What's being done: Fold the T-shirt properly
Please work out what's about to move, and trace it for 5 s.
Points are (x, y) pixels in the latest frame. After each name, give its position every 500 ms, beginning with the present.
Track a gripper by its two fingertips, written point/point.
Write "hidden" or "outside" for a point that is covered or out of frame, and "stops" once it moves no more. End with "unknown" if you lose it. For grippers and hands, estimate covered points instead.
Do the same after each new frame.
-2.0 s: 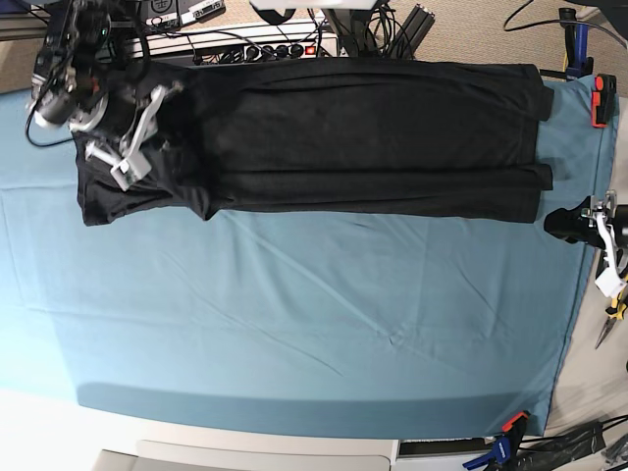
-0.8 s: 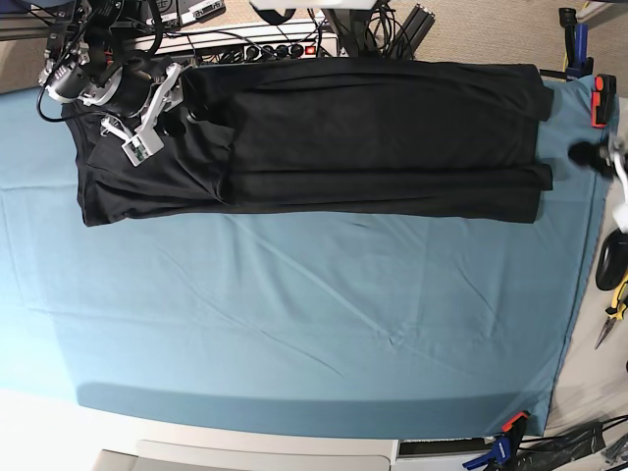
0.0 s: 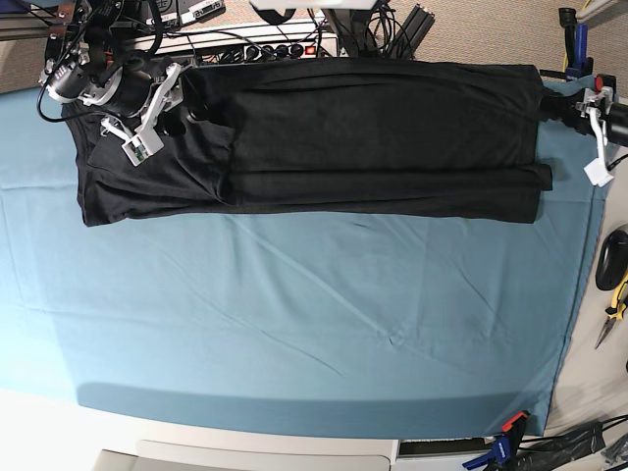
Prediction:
robot's left gripper: (557, 116)/(543, 110) (535, 111)/(530, 109) (536, 110)/(533, 108) (553, 111)/(540, 105) (564, 96)/(551, 85) (549, 84)/(536, 75) (549, 85)/(535, 74) (554, 93)/(541, 85) (549, 102)/(538, 95) (537, 110)/(536, 109) (548, 159)/(547, 158)

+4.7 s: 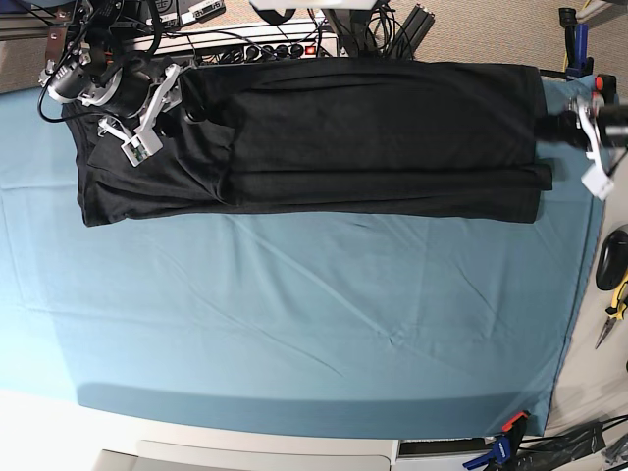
black T-shirt: (310, 139) (309, 141) (308, 141) (308, 141) (308, 141) (308, 141) (307, 141) (290, 140) (263, 139) (244, 140) (231, 140)
robot's left gripper: (539, 135)/(538, 134) (553, 161)/(543, 155) (573, 163)/(553, 157) (561, 178)/(547, 182) (539, 172)/(529, 177) (523, 166)/(522, 166) (517, 165)/(516, 164) (485, 163)/(483, 162) (383, 158)/(381, 156) (298, 169)/(296, 166) (266, 190)/(264, 188)
robot's right gripper: (203, 107)/(183, 121) (203, 107)/(183, 121) (203, 107)/(183, 121) (203, 107)/(183, 121) (211, 107)/(191, 121) (211, 107)/(191, 121) (180, 170)/(157, 178) (97, 171)/(74, 168) (97, 171)/(74, 168) (98, 166)/(75, 163) (104, 159)/(82, 155)

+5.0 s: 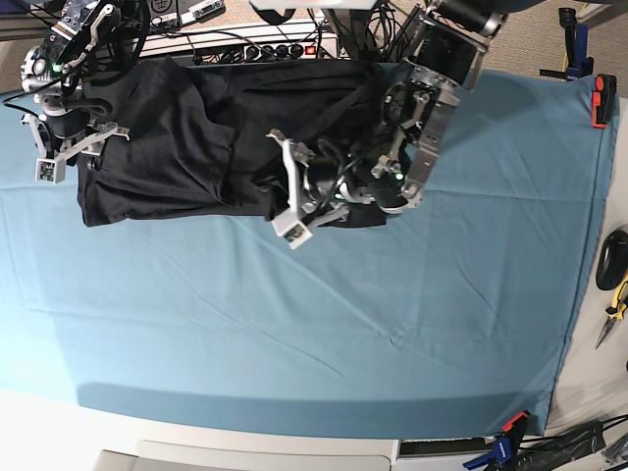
robot's left gripper: (266, 190)/(264, 188) (230, 166)/(228, 164) (225, 168)/(223, 165) (228, 173)/(215, 153) (257, 210)/(257, 209) (291, 171)/(291, 170) (279, 168)/(270, 157) (303, 165)/(291, 144) (302, 166)/(289, 141) (294, 154)/(293, 153) (233, 139)/(232, 137)

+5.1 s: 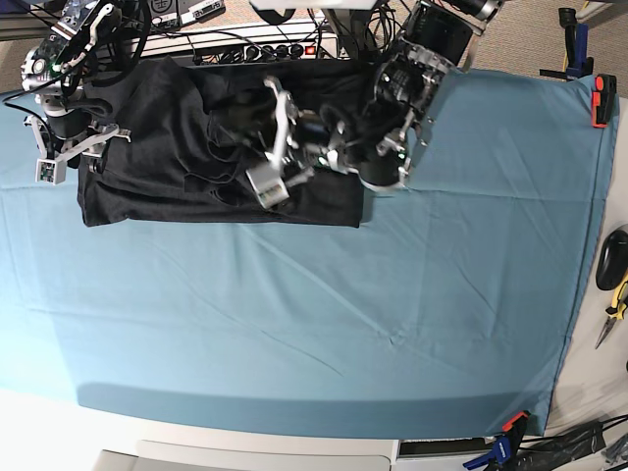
robot's left gripper: (228, 132)/(228, 131) (190, 94)/(187, 80) (206, 119)/(201, 95) (241, 188)/(233, 166) (244, 148)/(241, 124) (248, 157)/(246, 138) (207, 180)/(207, 178) (189, 198)/(189, 196) (208, 245)/(197, 219) (282, 226)/(269, 203) (288, 178)/(274, 157)
robot's right gripper: (107, 160)/(86, 157) (107, 160)/(85, 156) (107, 160)/(86, 157) (107, 160)/(86, 157) (108, 161)/(86, 157) (108, 161)/(86, 157) (108, 161)/(86, 157) (108, 161)/(87, 157) (108, 161)/(87, 157) (38, 166)/(12, 150) (84, 173)/(70, 158)

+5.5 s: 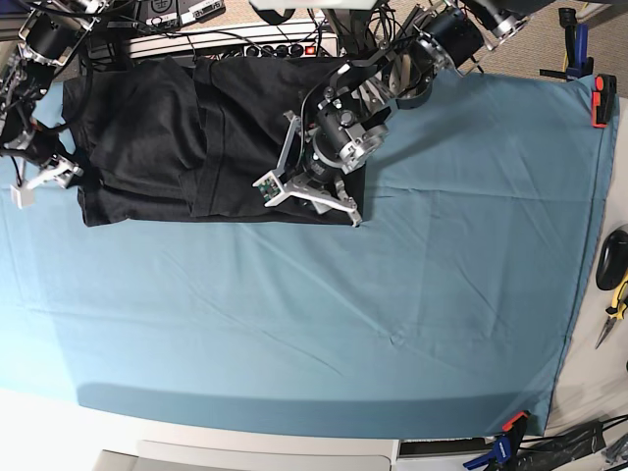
black T-shirt: (219, 140) (219, 140) (219, 140) (223, 140) (249, 140) (267, 140) (279, 142) (289, 144) (294, 144) stops
robot's left gripper: (309, 211)/(294, 190) (342, 247)/(323, 226) (426, 274)/(403, 258) (463, 274)/(439, 261) (463, 250)/(439, 236) (462, 250)/(440, 236) (470, 249)/(447, 235) (470, 249)/(447, 235) (469, 249)/(447, 235) (469, 239)/(446, 226) (464, 237)/(441, 224)
robot's right gripper: (106, 174)/(89, 163) (111, 161)/(93, 152) (115, 149)/(100, 143) (116, 140)/(115, 139) (162, 143)/(160, 144) (209, 133)/(207, 134) (282, 160)/(279, 162) (331, 158)/(329, 159) (376, 129)/(355, 146) (362, 135)/(356, 142) (257, 150)/(256, 150)

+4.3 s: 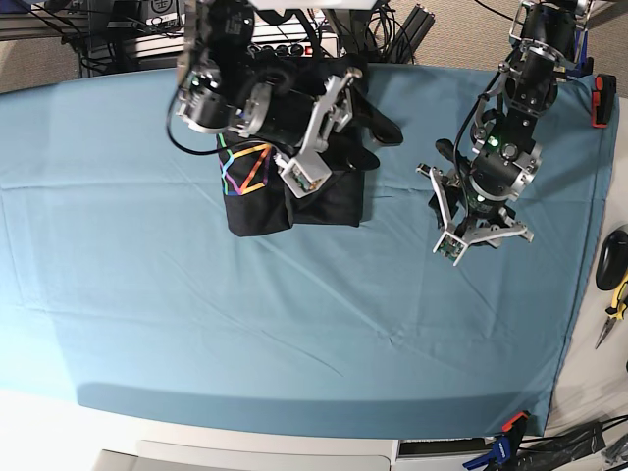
robot's left gripper: (469, 248)/(447, 235) (464, 237)/(442, 224) (464, 238)/(441, 224) (463, 238)/(441, 224) stops
robot's right gripper: (397, 127)/(378, 150) (283, 153)/(282, 153) (263, 142)/(262, 142) (308, 146)/(307, 146) (311, 214)/(310, 215) (317, 250)/(317, 250) (349, 199)/(348, 199) (256, 156)/(256, 156) (271, 158)/(271, 158) (310, 171)/(309, 171) (340, 207)/(339, 207)

